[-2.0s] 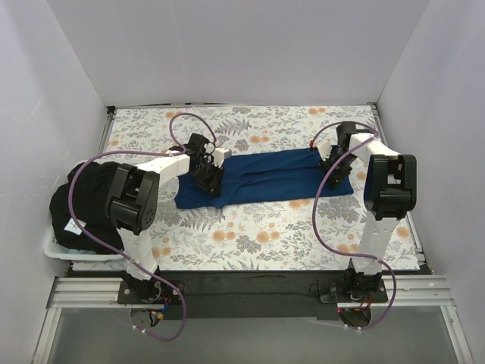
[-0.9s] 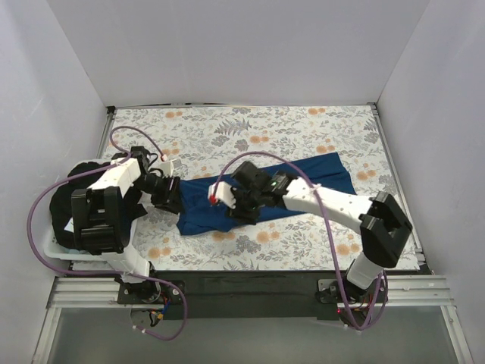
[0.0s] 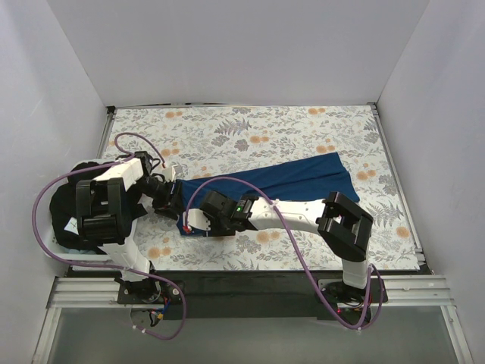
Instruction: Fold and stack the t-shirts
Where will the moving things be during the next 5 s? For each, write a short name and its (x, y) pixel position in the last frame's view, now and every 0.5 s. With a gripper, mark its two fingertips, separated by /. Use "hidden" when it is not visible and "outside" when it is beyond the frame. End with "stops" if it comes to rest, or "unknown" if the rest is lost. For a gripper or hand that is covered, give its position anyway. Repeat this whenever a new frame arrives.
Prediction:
robot's left gripper: (178, 219)/(186, 217) (179, 217)/(188, 216) (181, 217)/(190, 215) (181, 217)/(190, 215) (181, 216)/(190, 215) (181, 216)/(190, 214) (185, 216)/(195, 214) (188, 201)/(196, 201) (185, 198)/(192, 203) (188, 199)/(194, 204) (193, 203)/(199, 207)
robot's right gripper: (223, 229)/(222, 219) (223, 220)/(223, 220) (222, 232)/(221, 220) (229, 236)/(226, 221) (227, 224)/(227, 224) (224, 208)/(224, 208) (227, 195)/(227, 195) (233, 185)/(233, 185) (239, 182)/(239, 182) (248, 187)/(248, 186) (253, 180)/(255, 175)

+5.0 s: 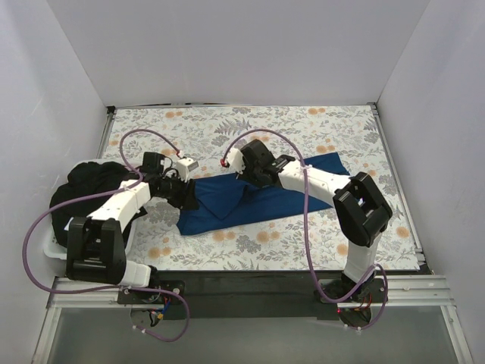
blue t-shirt with white print: (265, 194) (265, 194) (265, 194) (267, 192) (262, 168) (261, 165) (261, 182) (263, 191) (260, 187) (253, 187) (253, 187)
robot's left gripper: (193, 203)/(199, 207) (202, 207)/(208, 209) (208, 210)/(215, 213) (215, 209)/(221, 213) (205, 141)/(212, 144) (209, 141)/(217, 143) (215, 164)/(223, 166) (229, 160)/(235, 162) (240, 149)/(247, 151) (222, 141)/(237, 146) (215, 176)/(222, 201)
robot's right gripper: (253, 180)/(255, 175) (234, 181)/(235, 178) (247, 192)/(251, 186) (294, 163)/(303, 156) (317, 182)/(324, 174) (306, 214)/(309, 208) (258, 256)/(257, 250) (284, 227)/(286, 222) (263, 247)/(265, 242) (257, 202)/(260, 194) (277, 200)/(282, 171)

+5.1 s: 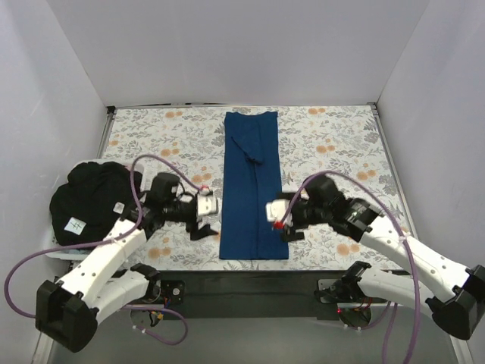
blue t-shirt with white print: (253, 187) (253, 187) (253, 187) (253, 187) (253, 181) (253, 169) (253, 162) stops
robot's left gripper: (218, 209)/(220, 233) (228, 245)/(224, 259) (229, 247)/(223, 260) (228, 254)/(227, 258) (231, 248)/(230, 249) (233, 198)/(233, 200) (233, 166)/(233, 168) (232, 164)/(232, 166) (224, 141)/(227, 150) (225, 179)/(226, 190) (227, 198)/(228, 209)
robot's right gripper: (277, 231)/(275, 204) (284, 261)/(278, 249) (284, 260)/(278, 250) (278, 255)/(276, 252) (274, 249)/(274, 249) (274, 207)/(274, 207) (272, 171)/(272, 171) (271, 168)/(271, 168) (274, 162)/(273, 149) (271, 197)/(270, 185) (277, 210)/(276, 200)

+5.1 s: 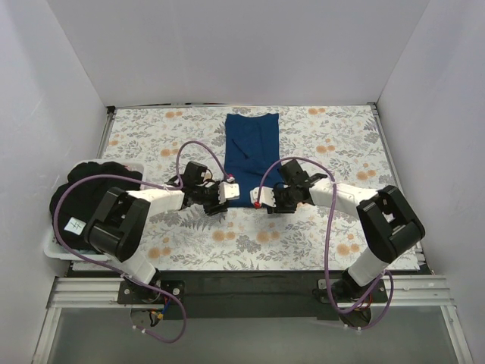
blue t-shirt with white print: (253, 161) (252, 155) (251, 159) (249, 193) (246, 205) (246, 210) (247, 222) (247, 224) (247, 224) (247, 224) (247, 232)
robot's left gripper: (227, 200)/(228, 210) (228, 197)/(229, 199) (227, 184)/(227, 186) (220, 208)/(220, 210) (218, 186)/(219, 188) (218, 200)/(219, 201) (221, 203)/(223, 214) (242, 205)/(243, 216) (246, 205)/(246, 213) (248, 213)/(248, 215) (248, 220)/(247, 222)
robot's right gripper: (278, 211)/(277, 203) (278, 202)/(278, 202) (280, 182)/(280, 182) (278, 205)/(278, 205) (275, 189)/(275, 189) (270, 199)/(270, 199) (263, 197)/(264, 192) (251, 190)/(251, 190) (247, 201)/(247, 201) (245, 201)/(245, 201) (246, 218)/(246, 218)

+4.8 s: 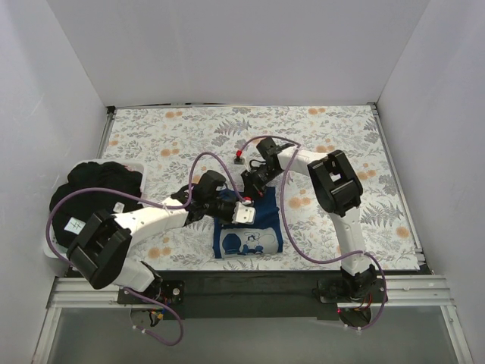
blue t-shirt with white print: (247, 224) (246, 240) (246, 240) (247, 237) (248, 233) (249, 231) stops
robot's left gripper: (249, 219)/(249, 221) (250, 223)/(249, 225) (249, 225)/(249, 227) (253, 209)/(253, 211) (251, 199)/(251, 201) (252, 201)/(252, 203) (250, 192)/(250, 204) (225, 177)/(229, 191) (221, 187)/(228, 196) (221, 193)/(228, 201) (224, 197)/(225, 198)
robot's right gripper: (243, 205)/(243, 205) (246, 222)/(246, 222) (248, 212)/(248, 212) (248, 217)/(248, 217) (249, 220)/(249, 220) (249, 220)/(249, 220) (250, 209)/(251, 207) (272, 181)/(277, 170) (276, 204)/(282, 196) (277, 209)/(280, 204) (281, 200)/(281, 200)

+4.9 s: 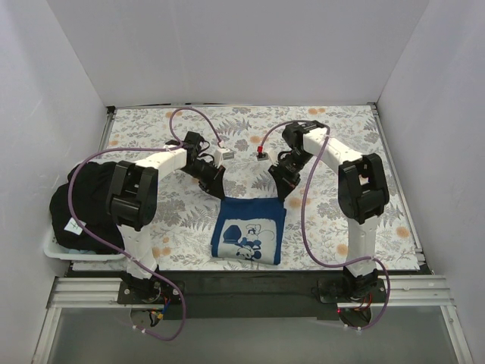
blue t-shirt with white print: (249, 230) (253, 221) (256, 213) (259, 206) (259, 206) (259, 206) (259, 207) (252, 200) (216, 168) (168, 133) (157, 131)
robot's left gripper: (224, 198)/(225, 198) (224, 188)/(225, 189) (225, 181)/(226, 182) (224, 173)/(234, 177) (247, 221)/(257, 213) (237, 223)/(247, 210) (240, 189)/(259, 191) (236, 205)/(256, 216) (185, 157)/(204, 163) (140, 132)/(159, 137) (129, 132)/(148, 135)
robot's right gripper: (280, 201)/(280, 201) (290, 197)/(290, 197) (288, 183)/(289, 183) (279, 179)/(292, 168) (262, 216)/(272, 220) (268, 218)/(278, 226) (282, 200)/(295, 196) (293, 200)/(309, 197) (297, 197)/(313, 195) (302, 195)/(318, 193) (301, 196)/(318, 195)

